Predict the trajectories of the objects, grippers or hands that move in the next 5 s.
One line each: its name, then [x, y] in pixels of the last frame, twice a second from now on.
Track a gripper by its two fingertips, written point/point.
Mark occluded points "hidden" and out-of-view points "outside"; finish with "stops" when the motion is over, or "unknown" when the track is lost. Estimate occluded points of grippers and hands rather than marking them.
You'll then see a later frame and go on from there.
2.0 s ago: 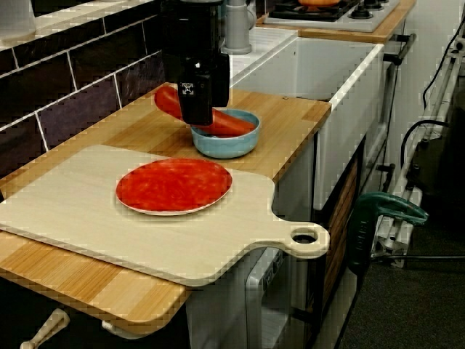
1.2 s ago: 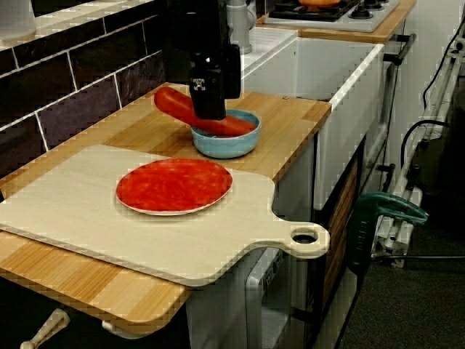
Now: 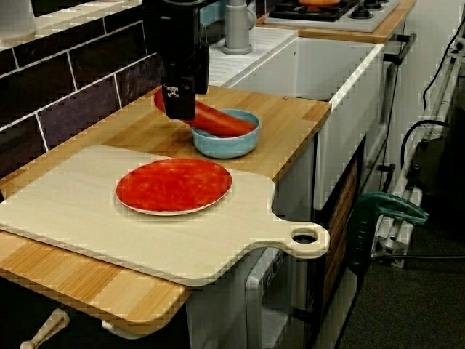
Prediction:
red sausage: [204, 116] [209, 115] [209, 89] [174, 85] [158, 102] [172, 150] [179, 163] [185, 168] [187, 174] [185, 178] [185, 178]
light blue bowl: [226, 134] [230, 130] [236, 131] stops
black robot gripper: [181, 117]/[195, 92] [185, 125]/[195, 111] [182, 104]/[191, 92] [141, 103]/[154, 90] [121, 122]/[137, 107] [132, 173]/[148, 152] [140, 182]/[155, 156] [148, 180]/[162, 151] [154, 178]/[170, 145] [169, 178]/[187, 142] [193, 180]/[209, 142]

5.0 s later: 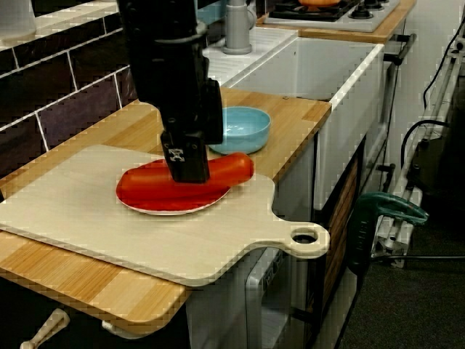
red sausage: [185, 178] [185, 178] [185, 180] [184, 186] [182, 191] [189, 186] [201, 175] [223, 157] [244, 139] [244, 143] [244, 146]
light blue bowl: [236, 131] [236, 131] [236, 131] [236, 131] [236, 131] [238, 129] [243, 122] [254, 109] [264, 95] stops
red and white plate: [174, 186] [174, 186] [174, 186] [174, 186] [174, 186] [174, 186] [179, 182] [190, 170] [201, 159] [202, 156] [204, 154]
black robot gripper: [193, 180]/[209, 142] [183, 174]/[199, 138] [180, 170]/[198, 136] [190, 169]/[211, 139] [199, 167]/[224, 142] [200, 170]/[223, 147] [205, 164]/[227, 144] [216, 147]/[238, 131] [228, 129]/[248, 117] [234, 132]/[257, 117] [240, 136]/[265, 116]

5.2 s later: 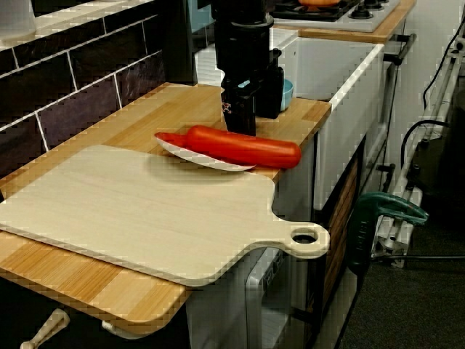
red sausage: [243, 148] [244, 145] [244, 143] [245, 141] [245, 137] [244, 133] [244, 128] [244, 126] stops
light blue bowl: [264, 95] [263, 96] [262, 96] [261, 97] [260, 93] [259, 89] [258, 85] stops
black robot gripper: [243, 137]/[268, 116] [245, 134]/[275, 117] [247, 131]/[283, 117] [249, 127]/[290, 118] [252, 121]/[293, 111] [255, 113]/[294, 102] [258, 106]/[296, 94] [253, 103]/[289, 89] [242, 103]/[277, 87] [232, 103]/[265, 85] [214, 105]/[247, 87]

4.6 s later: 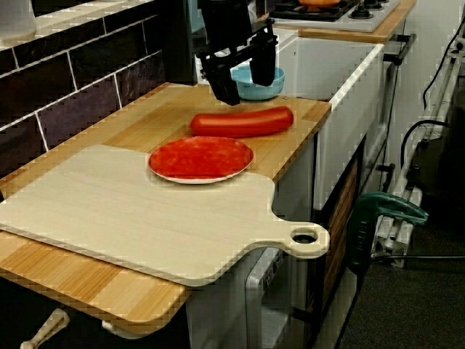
black robot gripper: [230, 103]/[263, 84] [210, 105]/[242, 88] [191, 107]/[222, 91] [193, 109]/[223, 93] [209, 111]/[238, 95] [229, 103]/[258, 87] [249, 95]/[279, 79] [242, 91]/[268, 72] [238, 95]/[259, 73] [233, 99]/[250, 74] [233, 109]/[248, 85]

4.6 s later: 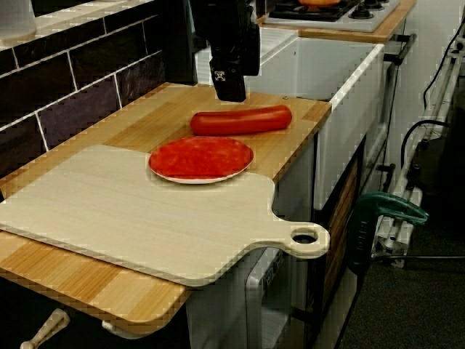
red sausage: [241, 121] [241, 121] [241, 121] [241, 120] [243, 112] [244, 103] [245, 95] [225, 107] [206, 119] [197, 128] [195, 136]
black robot gripper: [232, 100]/[248, 74] [234, 111]/[249, 87] [235, 123]/[249, 100] [236, 131]/[250, 110] [237, 124]/[250, 105] [238, 117]/[251, 100] [240, 111]/[251, 95] [220, 123]/[233, 106] [201, 135]/[214, 118] [194, 144]/[208, 124] [196, 151]/[211, 127]

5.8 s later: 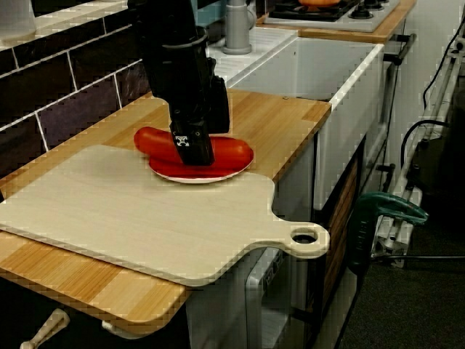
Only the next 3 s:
black robot gripper: [198, 163]/[217, 132] [192, 165]/[212, 131] [185, 168]/[207, 131] [172, 183]/[196, 145] [154, 208]/[180, 169] [151, 212]/[178, 174] [148, 216]/[176, 179]

